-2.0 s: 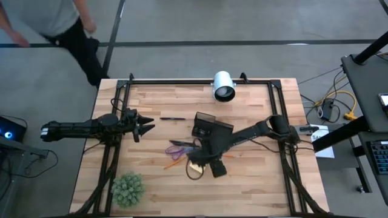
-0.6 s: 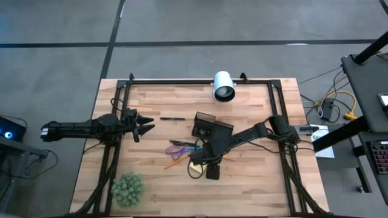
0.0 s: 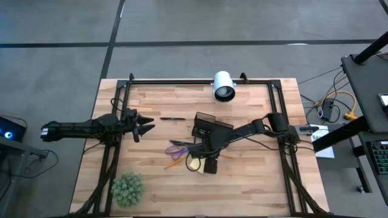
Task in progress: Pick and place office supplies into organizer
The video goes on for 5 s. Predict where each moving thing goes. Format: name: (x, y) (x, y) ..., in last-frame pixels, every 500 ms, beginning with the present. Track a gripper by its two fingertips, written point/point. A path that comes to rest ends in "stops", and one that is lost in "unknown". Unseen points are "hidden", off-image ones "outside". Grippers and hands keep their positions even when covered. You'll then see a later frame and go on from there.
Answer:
robot's right gripper: (210, 161)/(211, 155) (211, 161)/(210, 155) (207, 156)/(206, 152) (207, 156)/(207, 154) (198, 137)/(199, 135) (203, 132)/(205, 129) (195, 142)/(195, 134) (196, 152)/(196, 146) (207, 152)/(207, 147) (215, 152)/(215, 148) (219, 149)/(219, 145)

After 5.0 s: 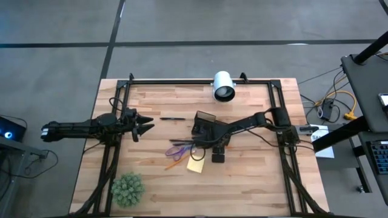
orange pencil: (214, 147) (214, 147) hidden (206, 115) (199, 103) (199, 107) (199, 115) (199, 119) stops
orange pencil: (179, 161) (179, 162) (163, 172) (160, 174) stops
robot's right gripper: (219, 149)/(220, 146) (220, 147)/(220, 147) (210, 159)/(210, 159) (193, 133)/(194, 133) (201, 105)/(201, 104) (202, 111)/(202, 111) (204, 118)/(205, 117) (198, 139)/(202, 133) (180, 166)/(179, 158) (170, 174)/(169, 167) (175, 170)/(173, 165)

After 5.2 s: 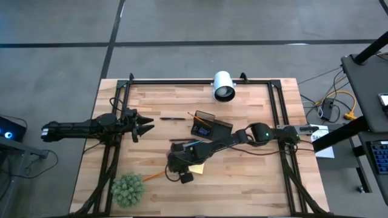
orange pencil: (159, 174) hidden hidden hidden hidden (198, 147) (197, 148) (197, 149) (197, 149) (198, 148) (200, 144)
robot's right gripper: (175, 169)/(174, 166) (178, 168)/(178, 167) (177, 160)/(177, 160) (191, 136)/(191, 136) (206, 119)/(206, 119) (213, 135)/(213, 135) (198, 155)/(201, 150) (192, 152)/(196, 147) (191, 150)/(194, 145) (197, 150)/(199, 146) (198, 151)/(198, 151)

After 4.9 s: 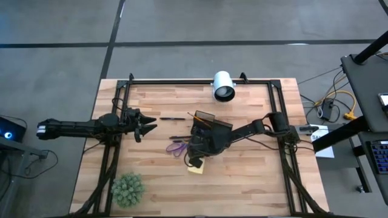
orange pencil: (199, 147) (205, 133) (212, 119) (216, 113) (218, 111) (216, 113) (210, 119) stops
robot's right gripper: (198, 151)/(198, 150) (208, 143)/(208, 143) (211, 120)/(211, 120) (218, 107)/(217, 106) (219, 109)/(219, 109) (215, 113)/(214, 112) (212, 116)/(209, 113) (208, 132)/(207, 125) (185, 156)/(186, 149) (178, 155)/(178, 148) (176, 151)/(176, 147)

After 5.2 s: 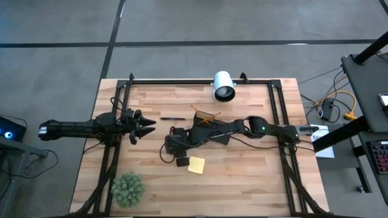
purple-handled scissors: hidden hidden hidden (177, 120) (189, 105) (194, 104) (197, 101) (199, 103) stops
robot's left gripper: (155, 123)/(155, 128) (155, 123)/(155, 128) (153, 119)/(151, 124) (141, 110)/(138, 117) (137, 109)/(135, 116) (139, 110)/(136, 116) (139, 108)/(137, 114) (139, 108)/(137, 114) (139, 107)/(137, 113) (139, 107)/(136, 113) (144, 116)/(140, 120)
robot's right gripper: (174, 152)/(174, 148) (178, 152)/(178, 149) (173, 147)/(173, 145) (166, 116)/(168, 115) (187, 96)/(189, 95) (194, 96)/(196, 95) (193, 91)/(195, 91) (199, 92)/(201, 92) (196, 100)/(201, 98) (176, 137)/(179, 132) (170, 124)/(171, 119)

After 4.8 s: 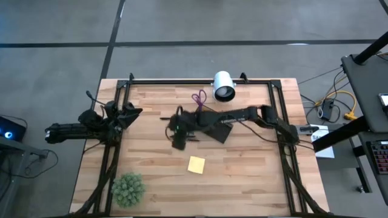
dark ballpoint pen: (173, 119) (173, 119) (173, 119) (173, 119) (172, 114) (171, 105) (176, 93) (189, 102) (192, 104) (193, 107) (193, 107)
robot's left gripper: (142, 110)/(139, 114) (148, 128)/(145, 133) (148, 132)/(143, 138) (148, 132)/(144, 138) (148, 132)/(144, 138) (147, 128)/(143, 133) (147, 116)/(145, 121) (158, 113)/(158, 117) (178, 103)/(177, 108) (187, 99)/(185, 102) (191, 100)/(190, 102)
robot's right gripper: (174, 137)/(175, 132) (172, 120)/(173, 115) (177, 121)/(178, 116) (180, 122)/(180, 119) (181, 120)/(181, 120) (176, 111)/(176, 111) (183, 99)/(183, 99) (197, 111)/(197, 110) (201, 113)/(201, 113) (203, 116)/(203, 116) (203, 116)/(203, 116)

